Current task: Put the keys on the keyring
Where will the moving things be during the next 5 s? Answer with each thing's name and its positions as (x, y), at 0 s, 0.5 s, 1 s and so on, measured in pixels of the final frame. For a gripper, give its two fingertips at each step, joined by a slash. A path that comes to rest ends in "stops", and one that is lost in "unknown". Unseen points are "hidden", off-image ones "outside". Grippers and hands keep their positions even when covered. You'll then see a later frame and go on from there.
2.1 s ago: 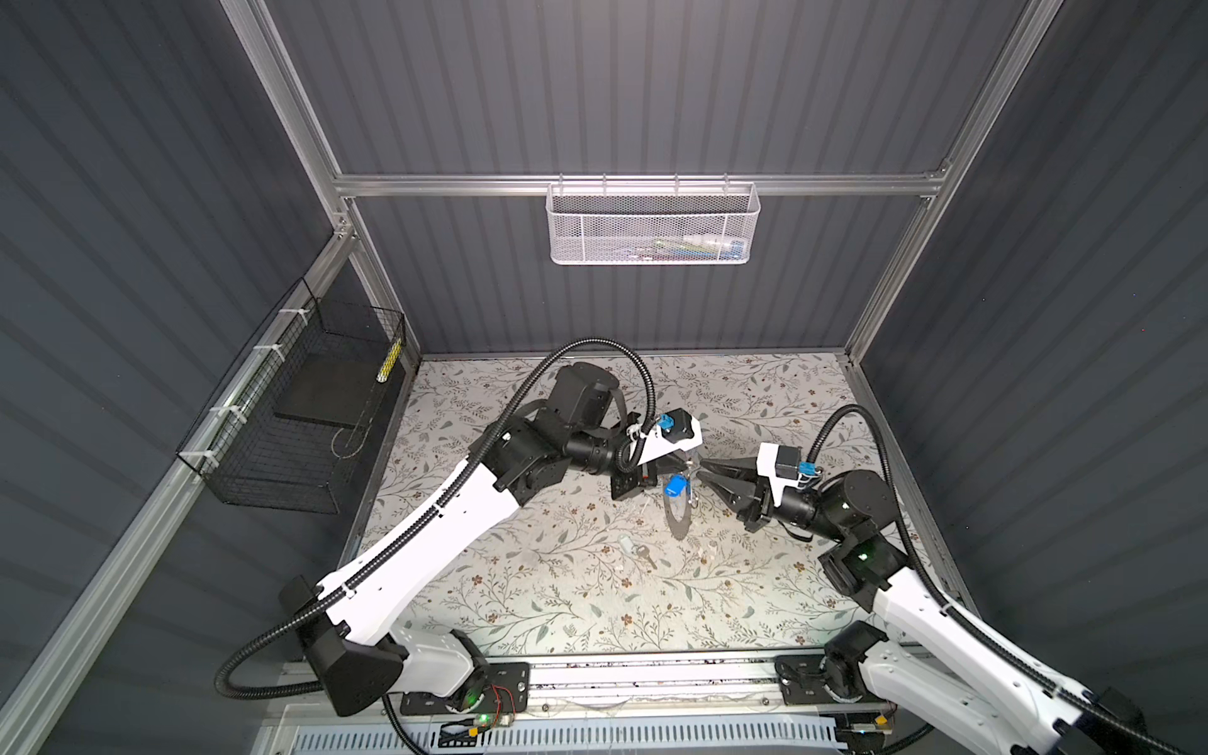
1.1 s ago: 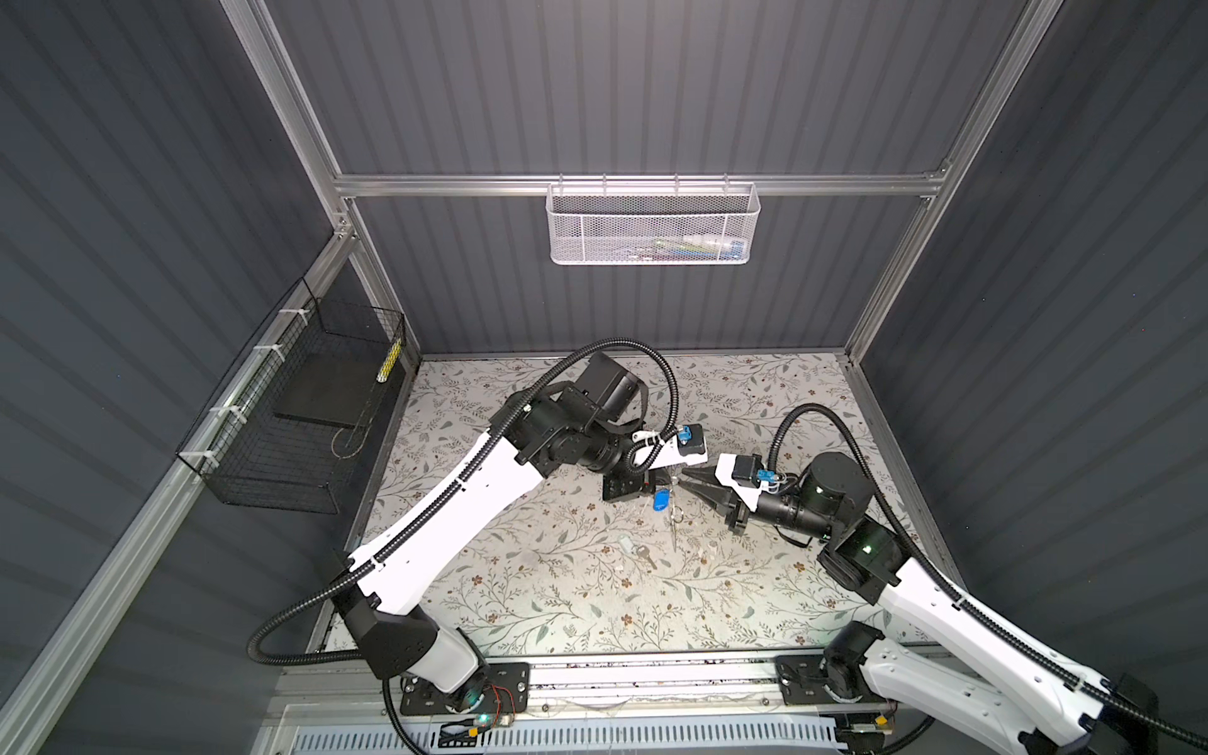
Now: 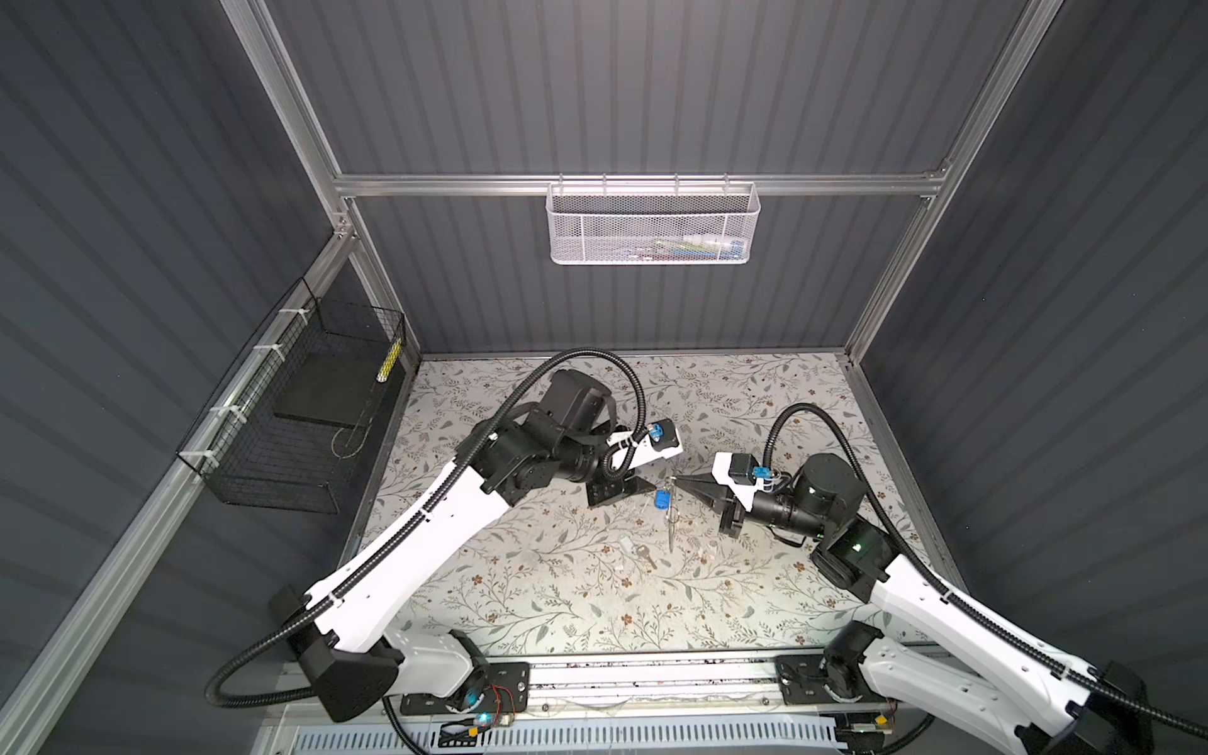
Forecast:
large metal keyring disc: (670, 517) (670, 513) (662, 513) (667, 512) (672, 511) (681, 507) (682, 504) (669, 501) (672, 504) (681, 504) (704, 484)
key with blue tag: (662, 498) (662, 495) (664, 491) (666, 493) (673, 495) (678, 496) (677, 491) (671, 482) (668, 475) (671, 471) (701, 458)
robot's left gripper: (647, 460)/(653, 489) (653, 476)/(660, 501) (660, 483)/(664, 497) (666, 489)/(667, 491) (675, 492)/(675, 493) (680, 492)/(680, 494) (682, 486)/(682, 488) (674, 474)/(674, 476) (669, 468)/(669, 470) (670, 465)/(670, 466) (703, 448)/(703, 450)
robot's right gripper: (676, 481)/(676, 480) (676, 476)/(676, 476) (677, 475)/(677, 475) (678, 473)/(678, 473) (677, 473)/(677, 473) (677, 472)/(678, 472) (681, 468)/(681, 468) (686, 468)/(686, 468) (689, 471)/(689, 471) (692, 471)/(693, 470) (725, 468)/(741, 454)

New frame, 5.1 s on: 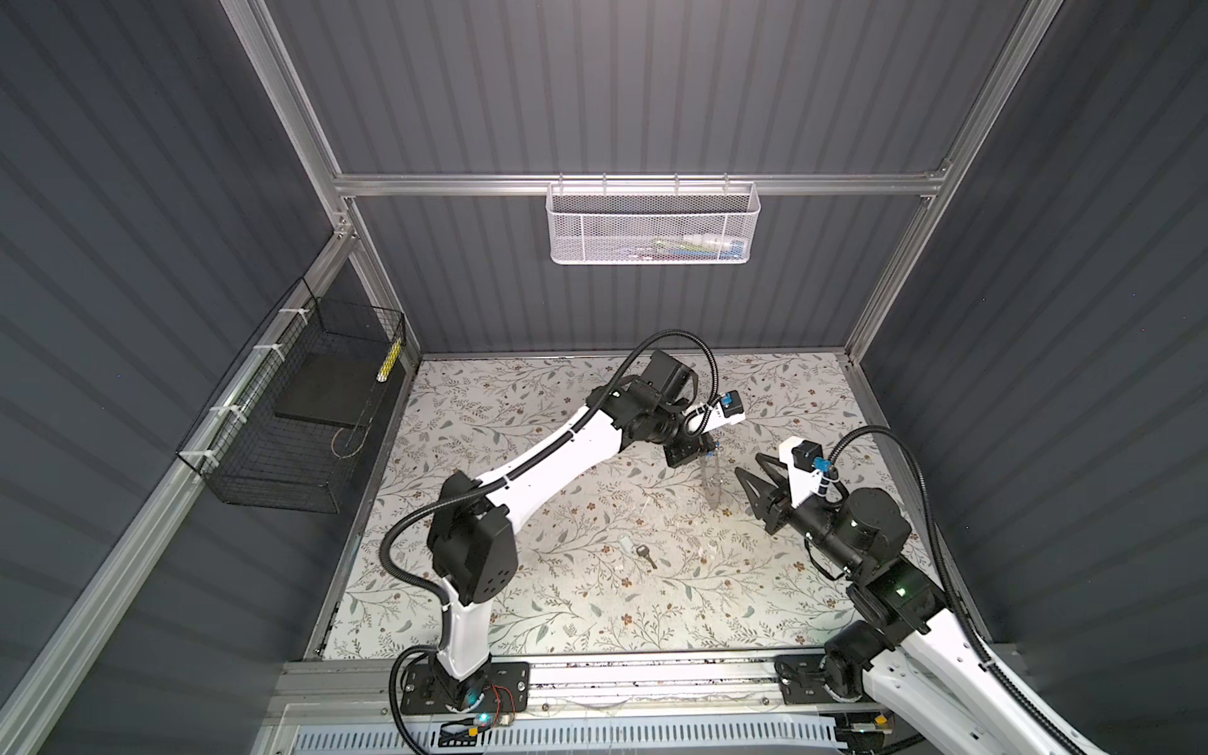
large metal keyring disc: (710, 479) (702, 472) (666, 486) stops
key with blue tag: (708, 455) hidden hidden (604, 493) stops
robot's left gripper: (711, 445)/(711, 446) (677, 452)/(677, 452) (622, 482)/(622, 483) (600, 481)/(605, 495) (588, 435)/(607, 455) (582, 406)/(623, 424) (639, 430)/(663, 452) (662, 450)/(673, 464) (667, 452)/(675, 463) stops
robot's right gripper: (737, 469)/(755, 457) (750, 481)/(772, 472) (734, 484)/(756, 475) (722, 483)/(745, 476) (720, 483)/(739, 481) (728, 488)/(751, 491) stops

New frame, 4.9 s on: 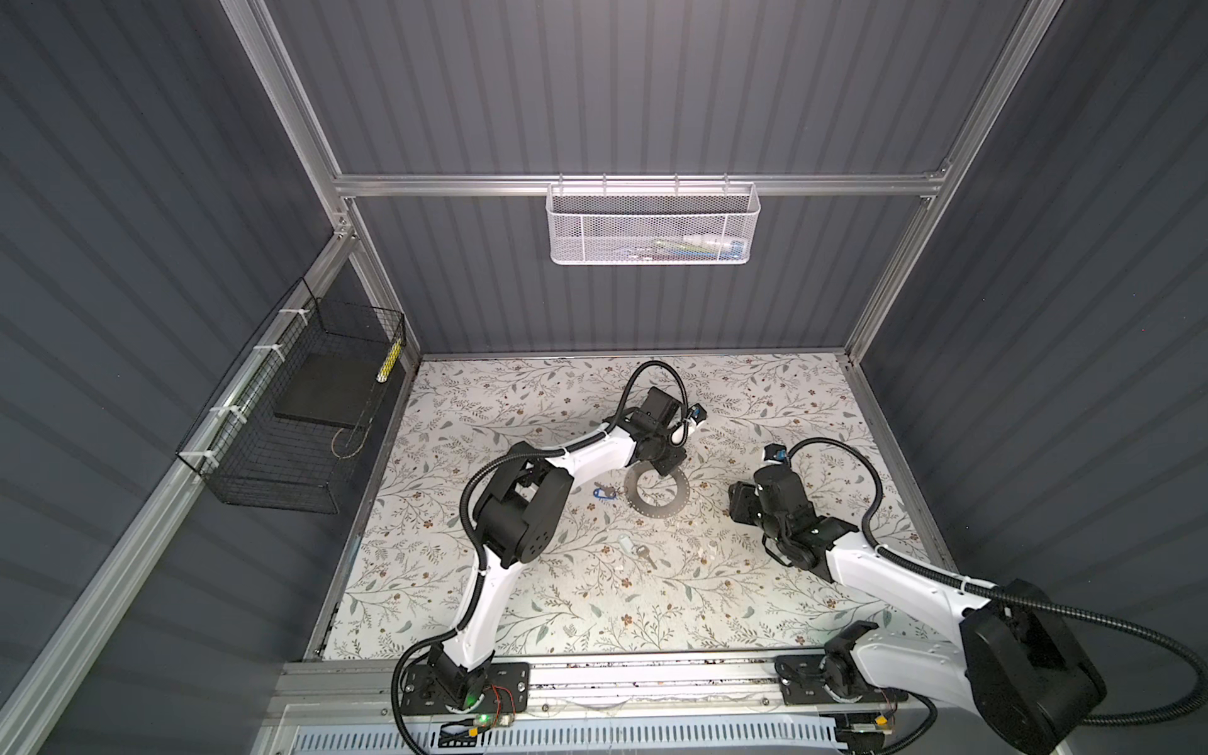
large metal keyring disc: (657, 487) (657, 487) (656, 487) (655, 487) (655, 486) (660, 483) (678, 485) (700, 486) (706, 483) (708, 490) (694, 492)
key with blue tag: (604, 493) (604, 493) (604, 493) (604, 493) (604, 492) (608, 491) (645, 488) (693, 483) hidden (697, 501) (685, 521)
robot's left gripper: (673, 449)/(681, 458) (674, 456)/(680, 464) (674, 458)/(681, 467) (673, 456)/(681, 465) (675, 459)/(677, 461) (681, 461)/(681, 461) (685, 443)/(686, 443) (693, 453)/(693, 453) (699, 449)/(699, 449) (705, 456)/(705, 456) (707, 458)/(707, 459)
robot's right gripper: (731, 488)/(752, 492) (732, 488)/(751, 492) (732, 488)/(751, 491) (731, 486)/(751, 490) (731, 486)/(751, 490) (731, 484)/(749, 488) (739, 476)/(749, 473) (731, 453)/(737, 445) (721, 467)/(725, 460) stops

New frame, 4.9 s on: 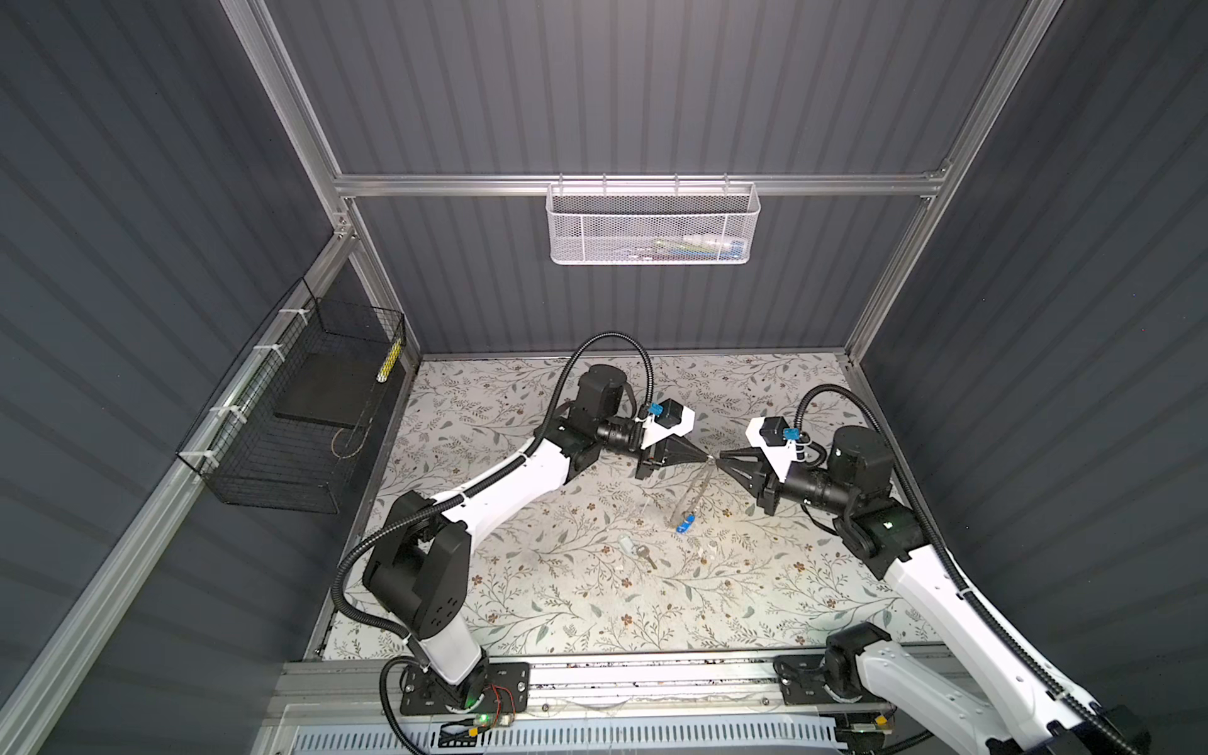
key with blue tag: (685, 521) hidden (695, 501) (697, 506) hidden hidden (706, 513) (713, 510) (703, 495) hidden hidden

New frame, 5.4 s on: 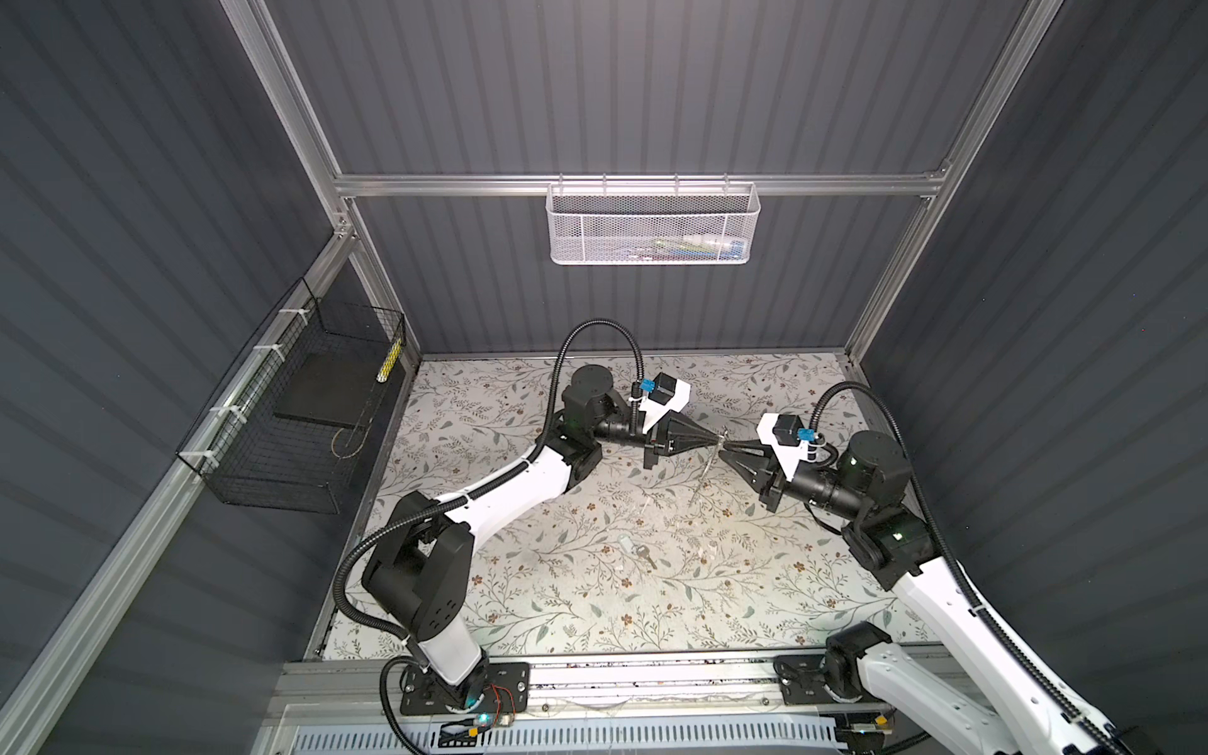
large metal keyring disc: (704, 476) (703, 480) (710, 485) (710, 495) (702, 502) (702, 502) (704, 500) (702, 481) stops
key with blue tag: hidden hidden hidden hidden (695, 501) (708, 507) (721, 506) (678, 472) hidden (710, 493) hidden
robot's left gripper: (717, 440)/(717, 440) (717, 443)/(717, 443) (715, 439)/(713, 455) (718, 437)/(716, 458) (716, 448)/(715, 464) (718, 458)/(718, 465) (718, 462)/(718, 462) (712, 444)/(712, 445) stops
robot's right gripper: (720, 452)/(724, 445) (718, 446)/(720, 443) (717, 451)/(717, 450) (721, 459)/(721, 458) (720, 469)/(720, 469) (719, 468)/(719, 468) (720, 473)/(723, 465) (727, 477)/(734, 466) (724, 456)/(731, 445) (717, 446)/(721, 439) (713, 446)/(714, 444)

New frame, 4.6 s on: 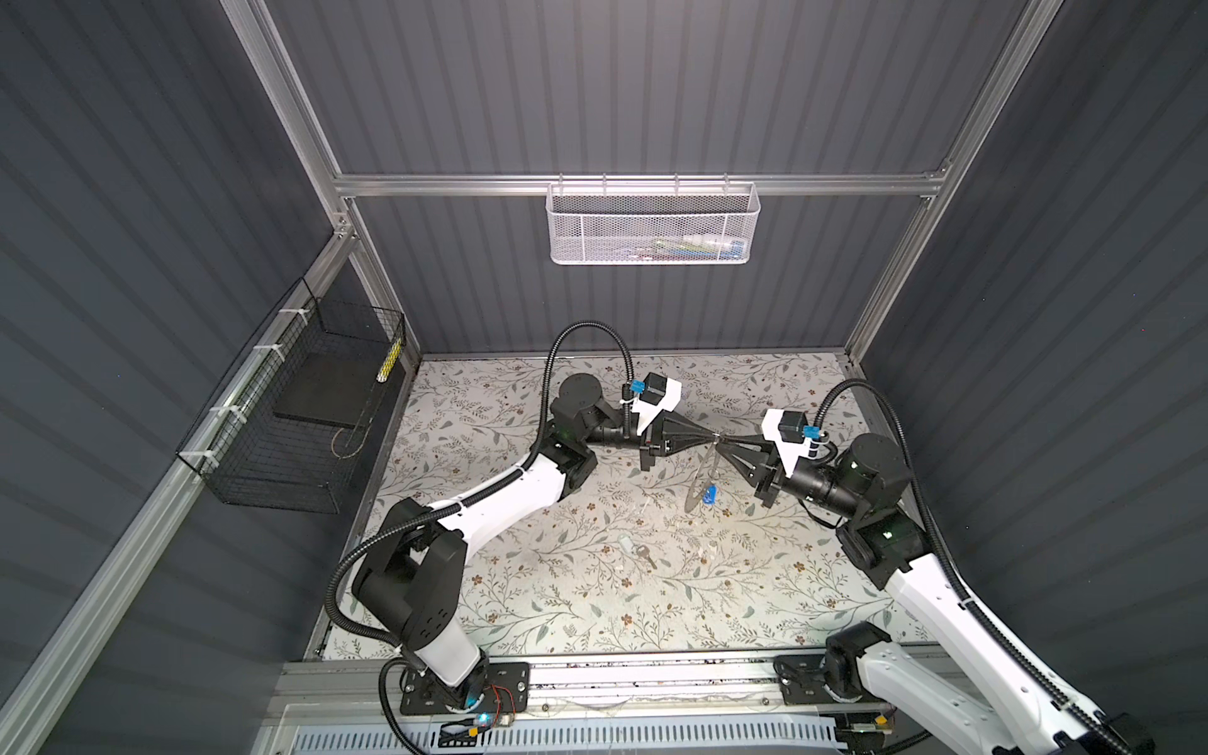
large metal keyring disc: (700, 479) (703, 479) (710, 484) (711, 493) (707, 499) (695, 492) (698, 495) (703, 498) (684, 485) (620, 477) (586, 485)
key with blue tag: (710, 493) hidden hidden hidden (689, 478) hidden hidden (692, 495) (697, 494) (608, 482) (578, 485)
robot's left gripper: (715, 437)/(715, 437) (714, 439)/(714, 439) (715, 436)/(714, 451) (711, 446)/(709, 464) (708, 454)/(707, 467) (709, 457)/(708, 463) (710, 457)/(709, 463) (709, 462)/(709, 463) (690, 455)/(690, 455) (620, 440)/(620, 440) (580, 449)/(580, 449)
robot's right gripper: (717, 446)/(720, 440) (713, 446)/(713, 446) (713, 453)/(713, 453) (716, 464)/(716, 464) (715, 470)/(715, 470) (713, 469)/(713, 469) (712, 470)/(712, 469) (712, 470)/(713, 466) (718, 483)/(727, 465) (681, 533)/(687, 515) (652, 553)/(654, 536)

